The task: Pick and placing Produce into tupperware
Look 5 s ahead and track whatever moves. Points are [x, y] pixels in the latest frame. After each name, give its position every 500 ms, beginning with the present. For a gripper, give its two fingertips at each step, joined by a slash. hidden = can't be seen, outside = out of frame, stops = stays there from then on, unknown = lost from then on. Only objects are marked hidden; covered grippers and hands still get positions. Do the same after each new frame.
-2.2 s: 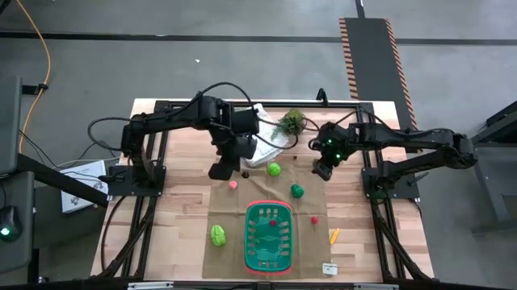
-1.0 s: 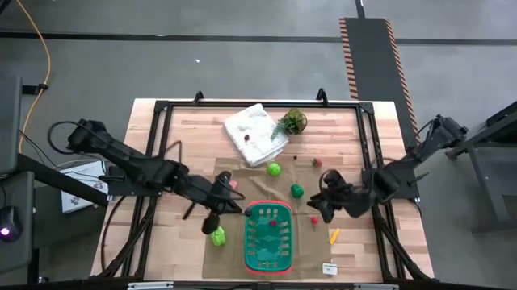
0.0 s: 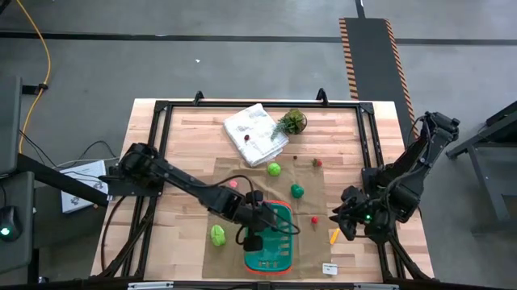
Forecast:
robot's left gripper: [268, 226]/[268, 226] [269, 227]/[269, 228] [268, 230]/[268, 232] [275, 229]/[275, 231] [278, 210]/[278, 210] [268, 188]/[268, 189] [243, 146]/[243, 146] [226, 126]/[226, 126] [233, 147]/[233, 147] [244, 149]/[244, 149] [248, 153]/[248, 153]
robot's right gripper: [330, 217]/[333, 212] [332, 216]/[334, 210] [332, 216]/[334, 210] [330, 214]/[332, 208] [338, 182]/[341, 177] [326, 169]/[331, 161] [308, 157]/[314, 150] [306, 160]/[312, 151] [313, 161]/[319, 153] stops

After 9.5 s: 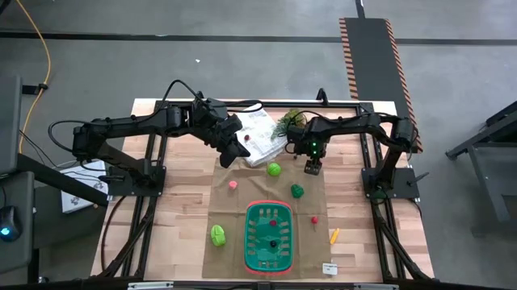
robot's left gripper: [249, 155]/[249, 155] [249, 155]/[249, 155] [249, 155]/[249, 155] [249, 155]/[249, 155] [249, 157]/[249, 157] [246, 165]/[246, 165] [243, 163]/[243, 163] [222, 141]/[222, 141] [203, 136]/[203, 136] [196, 138]/[196, 138] [196, 138]/[196, 138]
robot's right gripper: [316, 168]/[318, 159] [317, 168]/[319, 158] [317, 169]/[320, 161] [317, 168]/[319, 162] [315, 166]/[316, 160] [298, 164]/[300, 159] [294, 172]/[293, 168] [273, 198]/[272, 193] [264, 223]/[267, 216] [265, 236]/[268, 229] [268, 239]/[272, 232]

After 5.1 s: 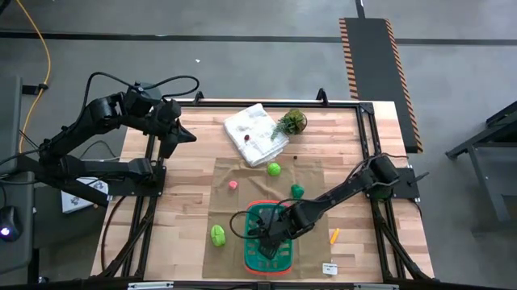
robot's right gripper: [267, 241]/[271, 234] [265, 244]/[271, 235] [269, 210]/[276, 202] [305, 203]/[315, 197] [320, 206]/[330, 203] [318, 211]/[328, 211] [312, 223]/[322, 223] [312, 219]/[322, 218] stops

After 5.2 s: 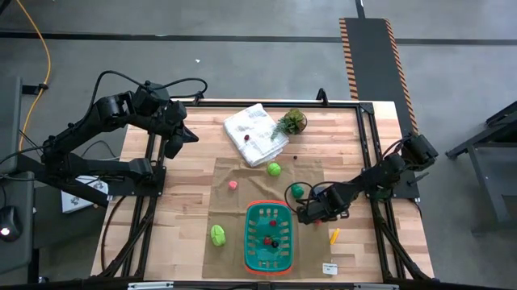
red cherry: [317, 221] [316, 221] [316, 221] [315, 221] [315, 221] [315, 221] hidden hidden hidden [276, 206] hidden
robot's right gripper: [313, 220]/[321, 219] [314, 222]/[321, 221] [313, 221]/[320, 221] [312, 220]/[319, 220] [311, 223]/[318, 222] [312, 223]/[317, 222] [313, 222]/[317, 221] [308, 215]/[312, 214] [281, 214]/[283, 213] [273, 210]/[274, 207] [273, 217]/[275, 212]

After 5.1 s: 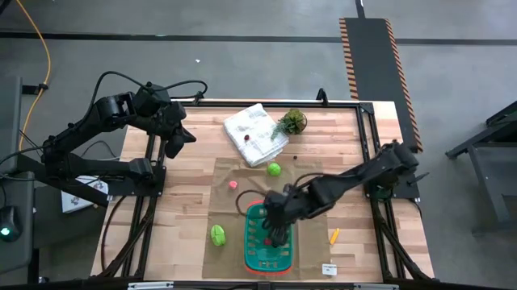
robot's left gripper: [195, 140]/[195, 140] [189, 146]/[189, 146] [189, 147]/[189, 147] [208, 137]/[208, 137] [228, 131]/[229, 135] [236, 125]/[240, 134] [240, 123]/[243, 131] [240, 127]/[240, 137] [237, 129]/[244, 134] stops
robot's right gripper: [271, 223]/[273, 217] [268, 240]/[270, 235] [267, 242]/[270, 234] [264, 197]/[270, 188] [293, 168]/[300, 160] [303, 158]/[309, 152] [302, 155]/[308, 150] [304, 148]/[310, 144] [304, 146]/[310, 142] [304, 149]/[309, 144] [306, 143]/[311, 138]

